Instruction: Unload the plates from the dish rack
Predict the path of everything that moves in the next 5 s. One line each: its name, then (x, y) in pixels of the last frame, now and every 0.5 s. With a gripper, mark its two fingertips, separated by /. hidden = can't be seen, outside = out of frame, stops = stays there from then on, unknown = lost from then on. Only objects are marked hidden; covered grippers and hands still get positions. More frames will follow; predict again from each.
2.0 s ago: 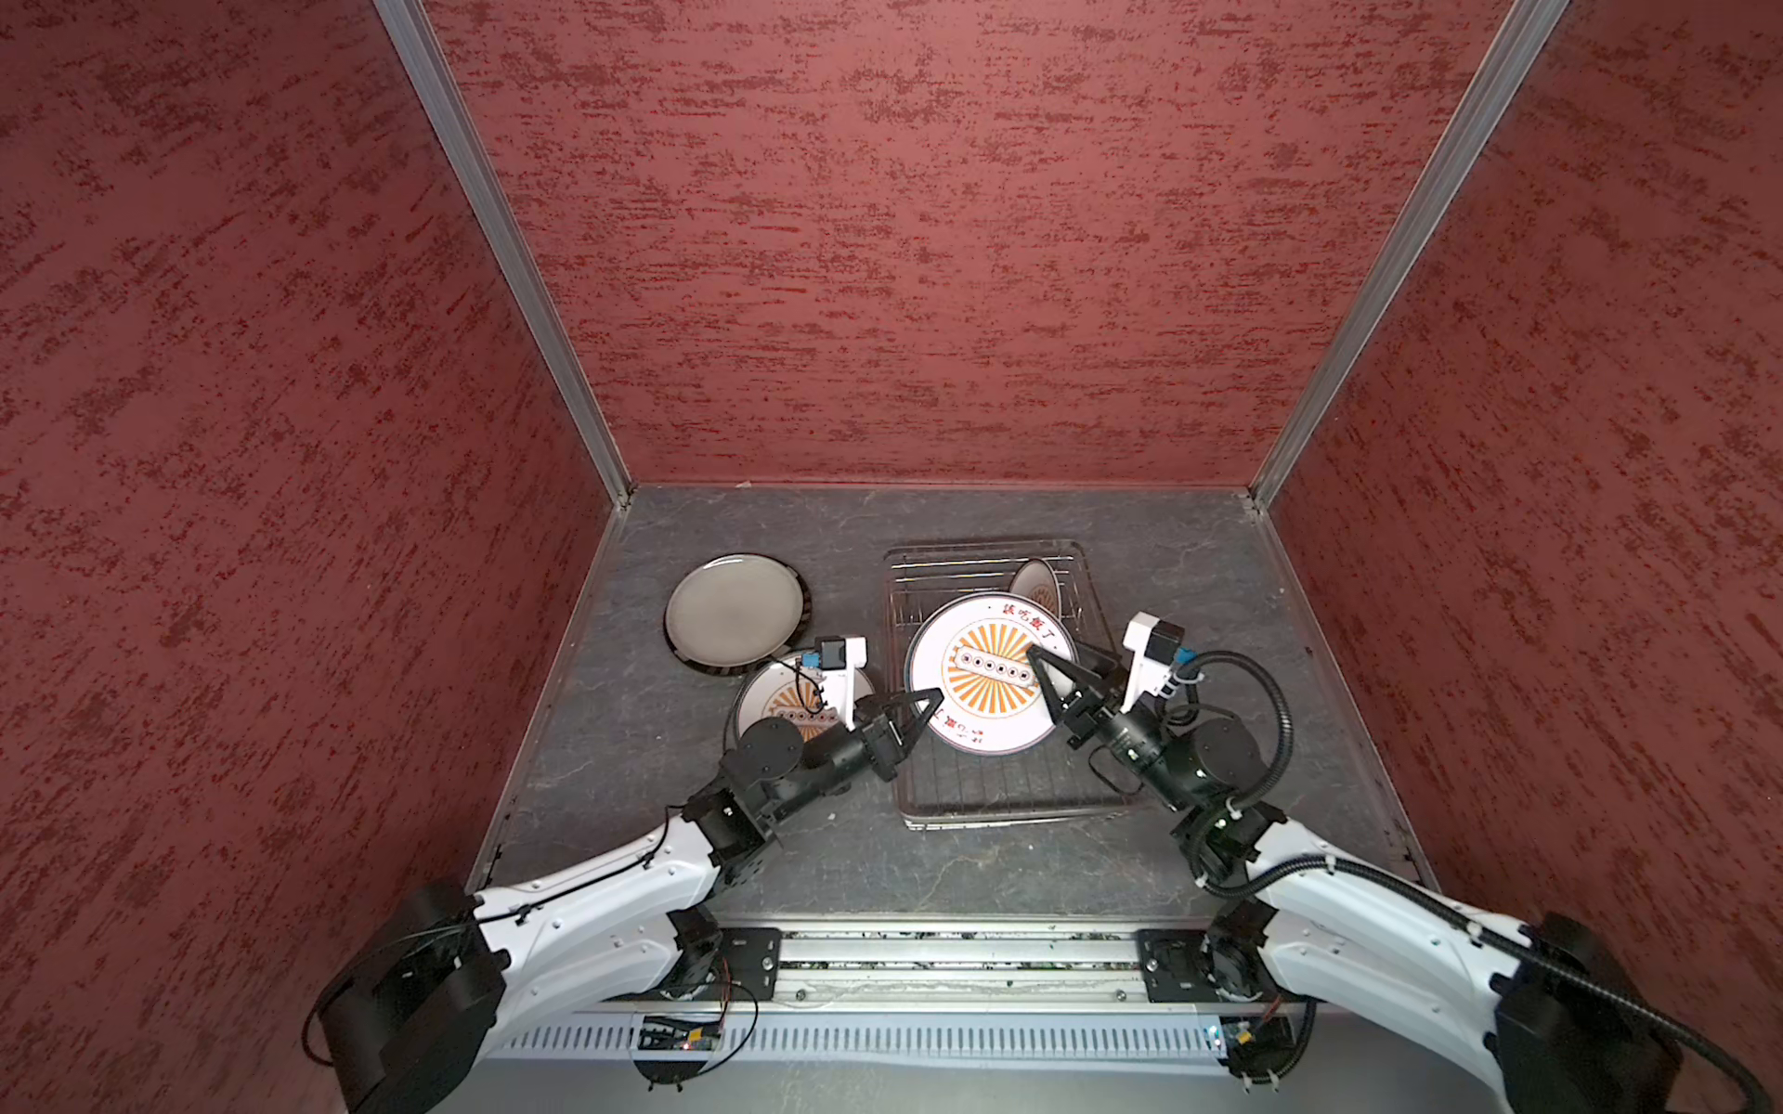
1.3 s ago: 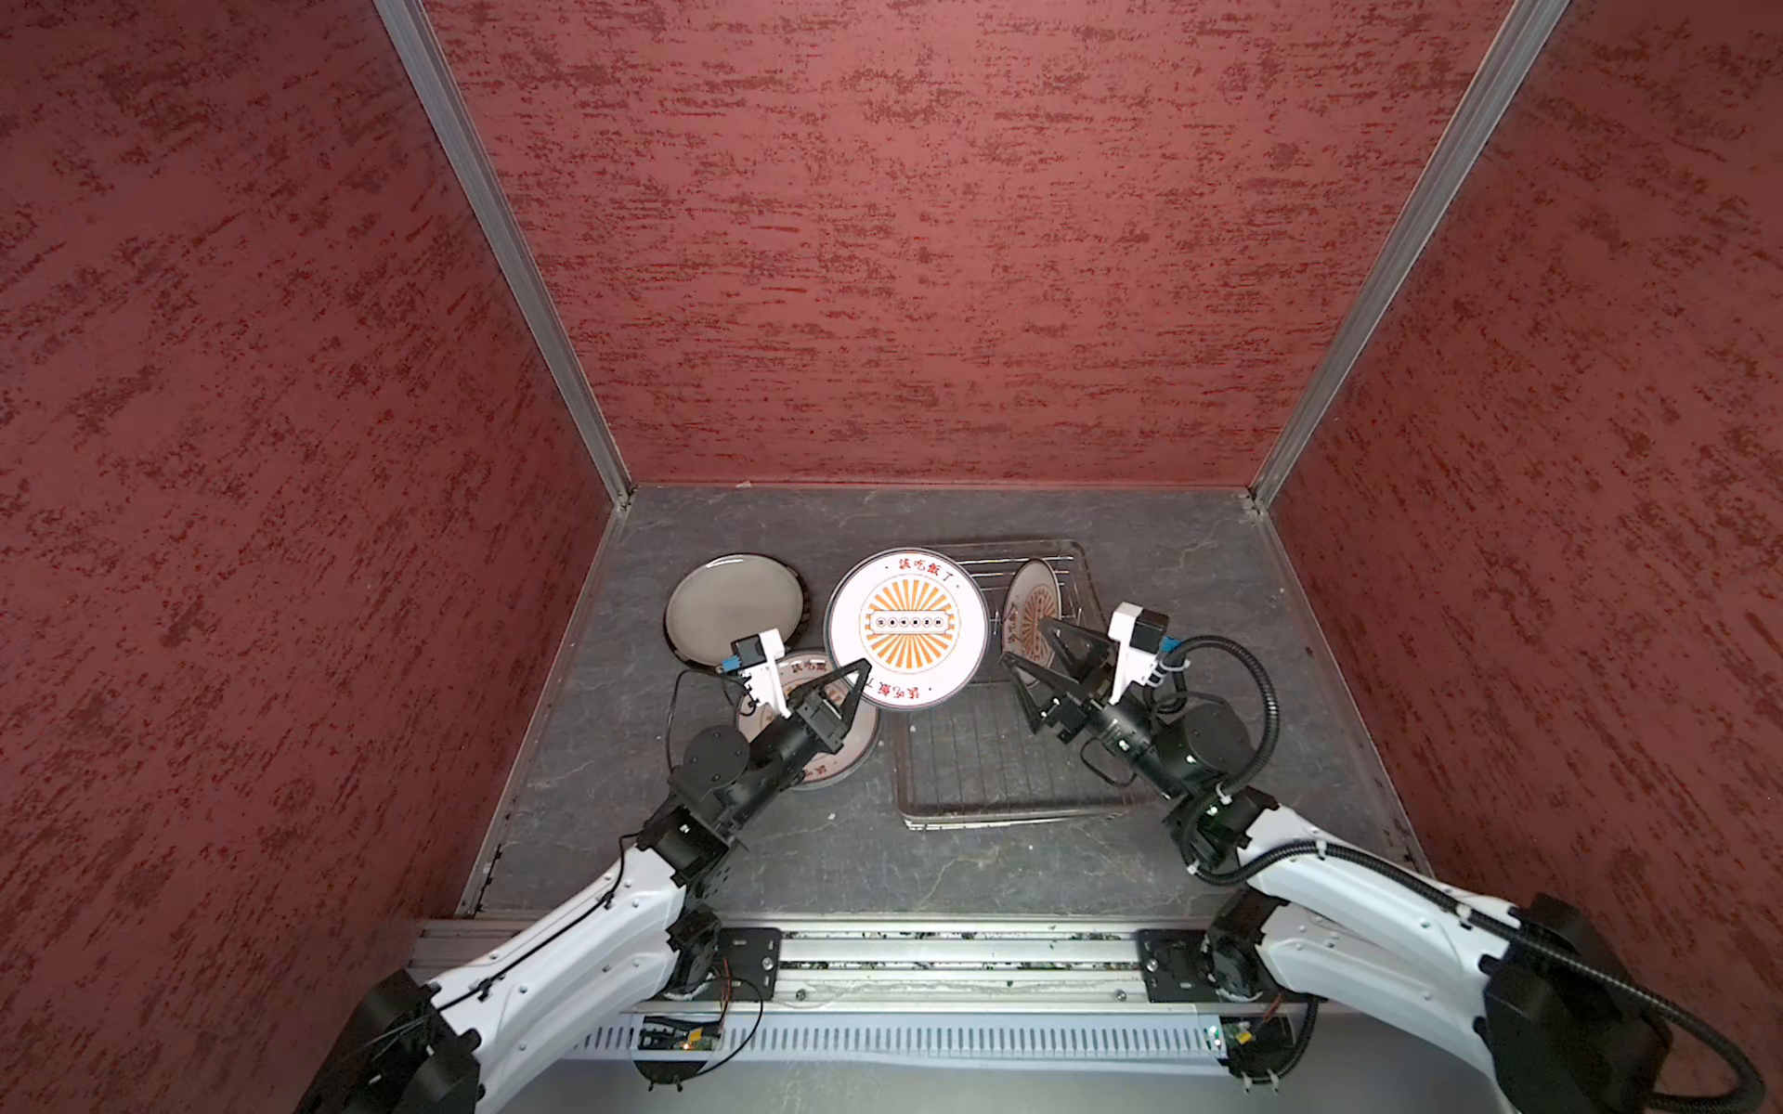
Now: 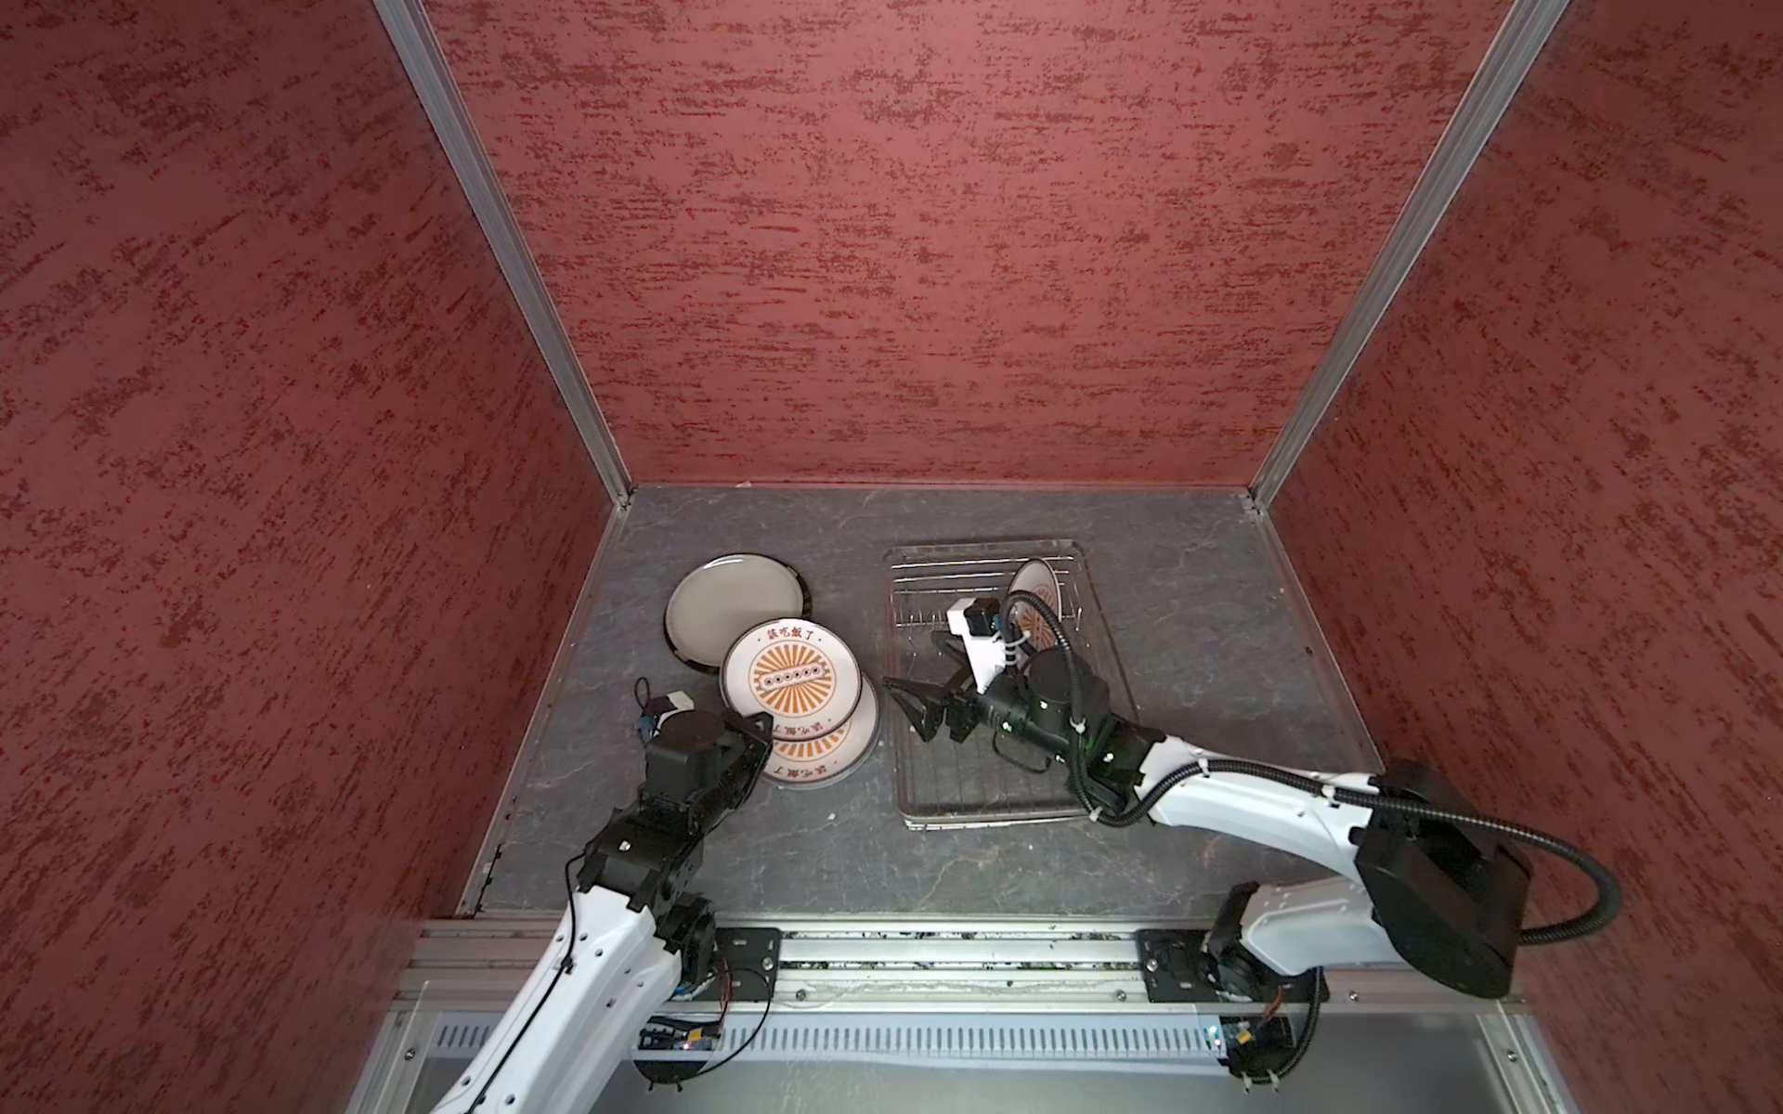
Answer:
white plate with orange sunburst: (791, 680) (799, 699) (805, 710) stops
robot's left gripper: (767, 719)/(769, 716) (775, 737)/(777, 734) (782, 747)/(783, 743) (779, 762)/(785, 743) (774, 766)/(786, 730) (763, 765)/(778, 721) (758, 768)/(775, 721) (745, 761)/(768, 703) (811, 692)/(838, 687) (891, 690)/(921, 716) (905, 691)/(945, 711)
robot's right gripper: (884, 681)/(930, 638) (870, 682)/(917, 640) (867, 684)/(914, 641) (867, 684)/(914, 641) (865, 684)/(913, 641) (865, 683)/(915, 640) (866, 681)/(916, 639) (884, 659)/(939, 620) (982, 606)/(1054, 591) (1047, 577)/(1103, 579) (1049, 588)/(1060, 589)

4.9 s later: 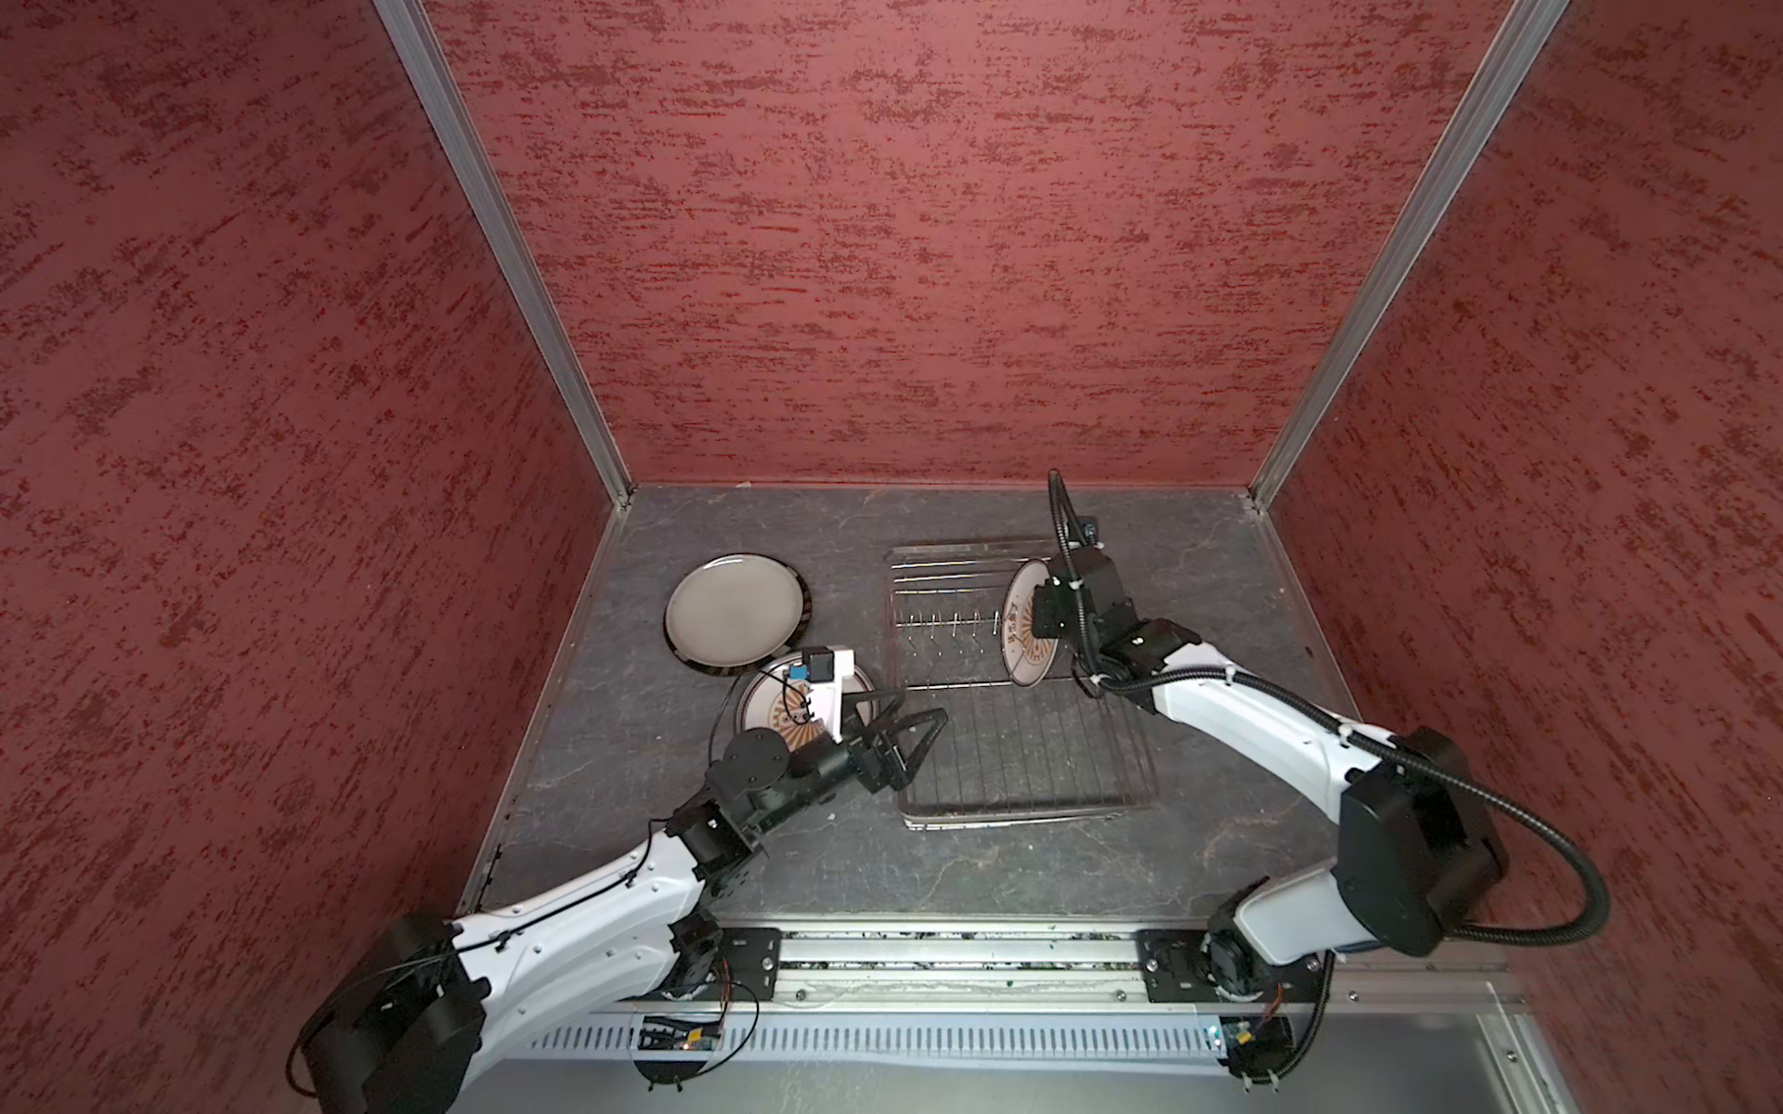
white plate with orange sunburst: (1034, 618) (1028, 624) (1051, 599) (1052, 595) (1020, 621) (988, 647) (972, 656) (966, 655) (964, 654) (960, 661) (924, 649)
robot's left gripper: (906, 692)/(943, 714) (898, 682)/(941, 697) (895, 680)/(938, 692) (897, 680)/(938, 696) (880, 680)/(915, 706) (884, 690)/(917, 711) (919, 694)/(935, 705) (923, 693)/(926, 695) (922, 693)/(924, 694) (920, 697)/(922, 698) (894, 684)/(896, 684)
robot's right gripper: (1048, 586)/(1065, 587) (1055, 589)/(1059, 589) (1065, 574)/(1070, 574) (1110, 565)/(1115, 565) (1061, 590)/(1065, 590) (1039, 624)/(1041, 623) (1032, 626)/(1034, 624) (1023, 629)/(1025, 627) (1022, 629)/(1024, 627) (1002, 642)/(1017, 623) (1011, 640)/(1036, 609)

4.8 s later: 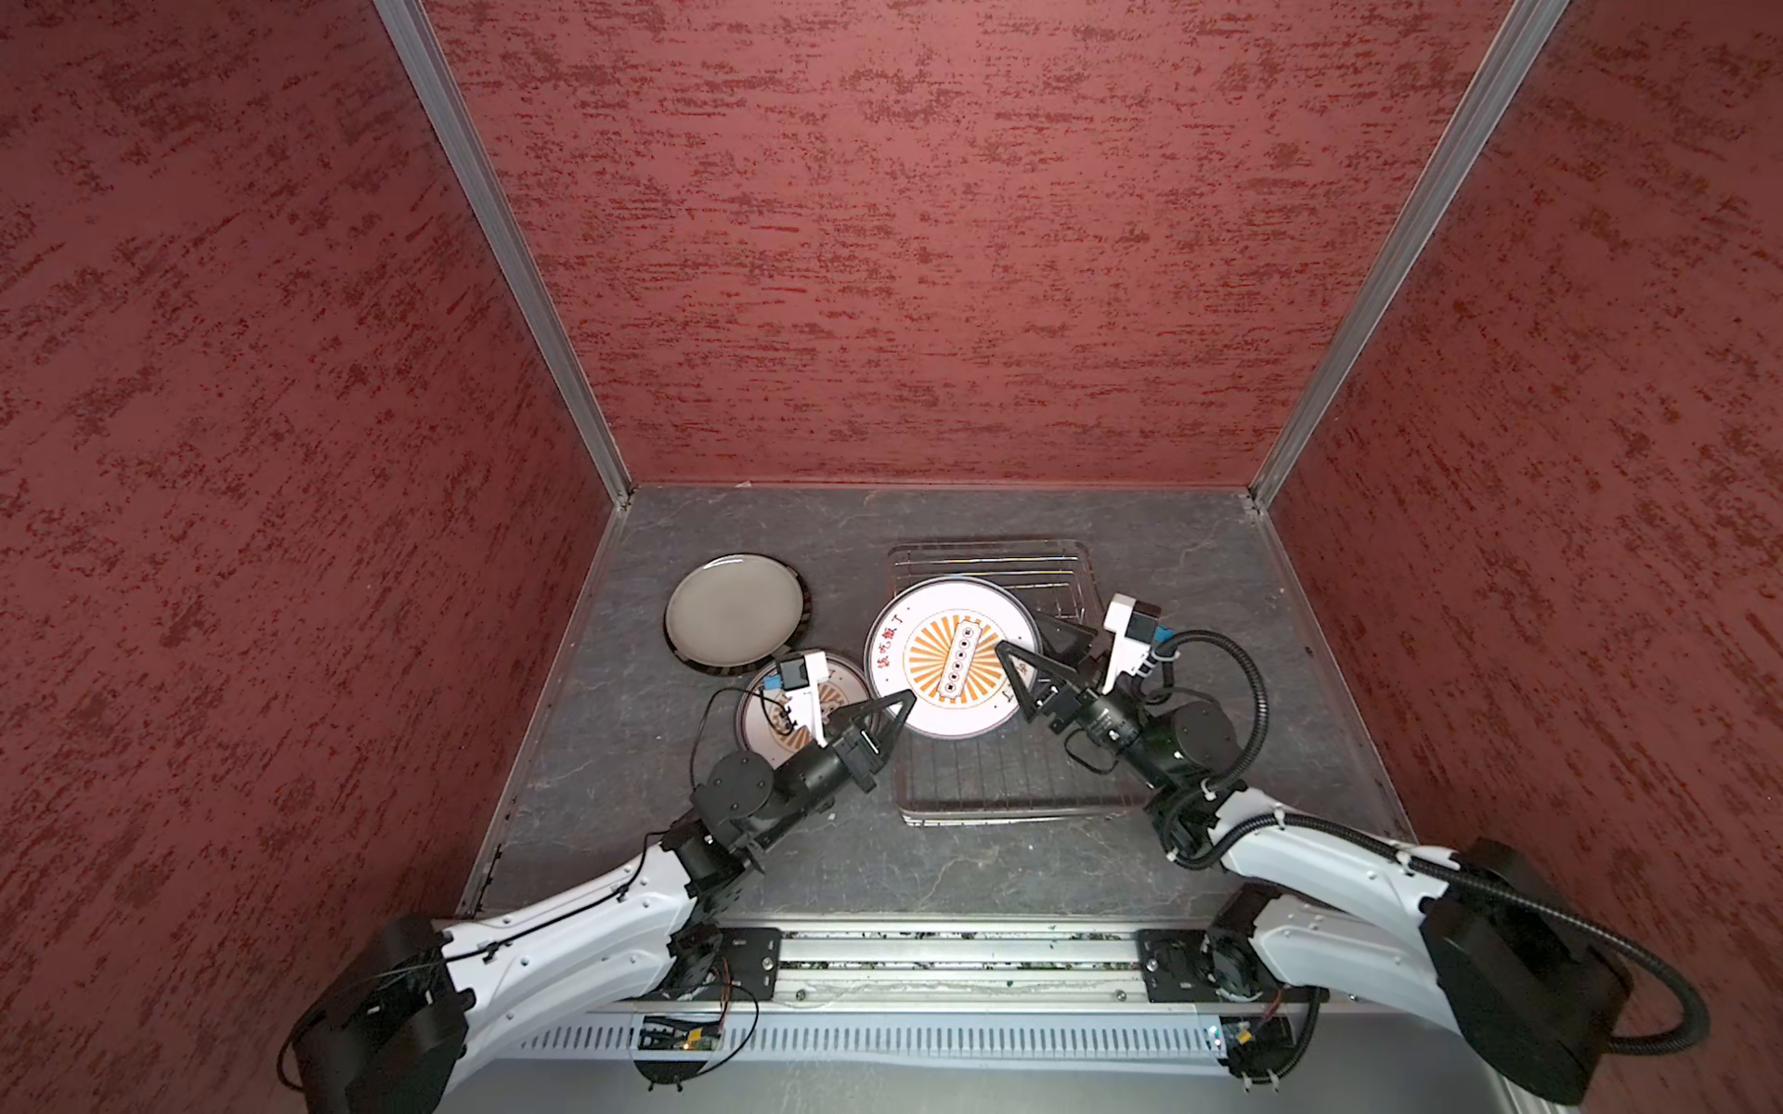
white plate with orange sunburst: (953, 657) (880, 637) (814, 636) (802, 668) (802, 702) stops
robot's left gripper: (910, 693)/(912, 694) (856, 679)/(857, 678) (795, 686)/(796, 684) (785, 720)/(786, 718) (789, 749)/(790, 746) (789, 759)/(790, 755) (790, 759)/(793, 747) (779, 768)/(788, 734) stops
robot's right gripper: (1001, 641)/(1027, 613) (1007, 645)/(1036, 613) (939, 626)/(979, 603) (881, 646)/(926, 611) (859, 659)/(903, 617) (861, 665)/(906, 624) (861, 666)/(907, 626) (860, 669)/(905, 628) (851, 681)/(895, 640) stops

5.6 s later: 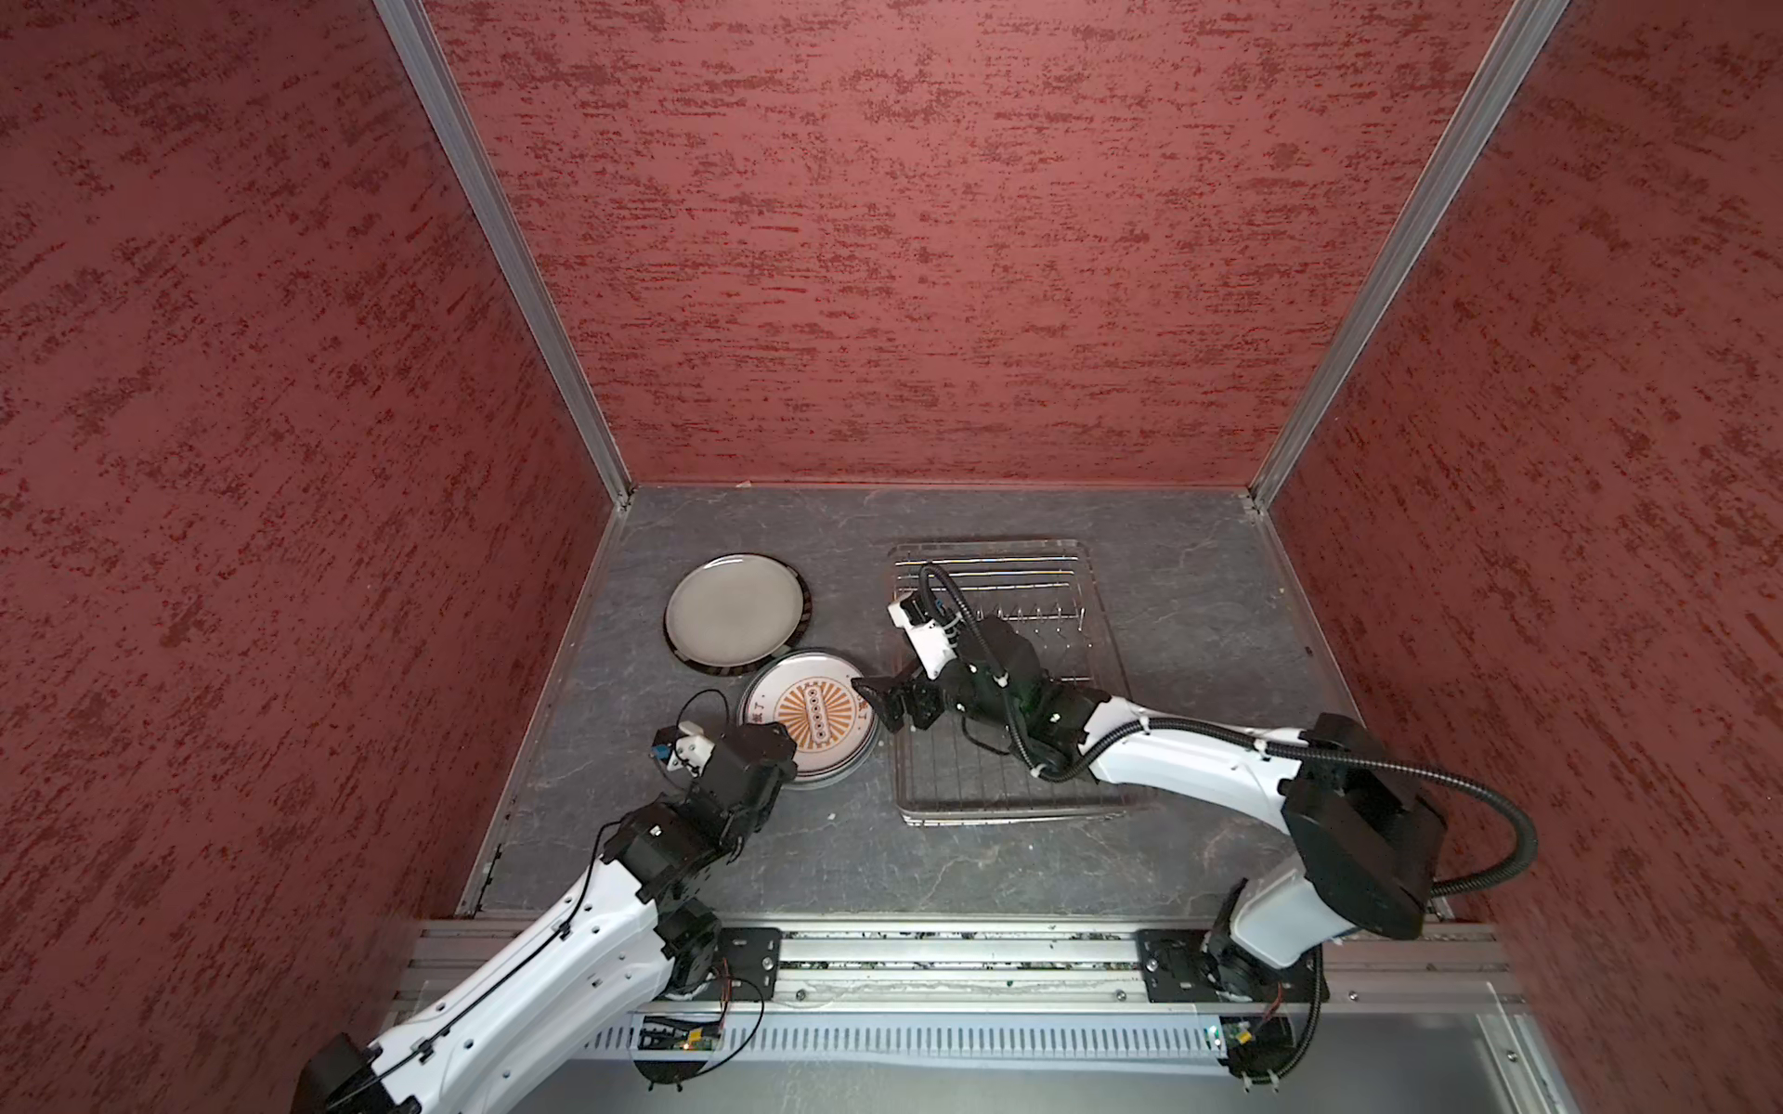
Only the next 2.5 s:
robot's left gripper: (766, 764)/(781, 727) (714, 714)/(754, 667) (600, 682)/(667, 632) (608, 711)/(672, 668) (633, 666)/(696, 634) (674, 629)/(740, 615)
robot's right gripper: (853, 682)/(902, 639) (961, 598)/(1029, 582) (1194, 581)/(1264, 614) (1196, 628)/(1266, 651) (1177, 623)/(1245, 641) (1178, 618)/(1246, 635)

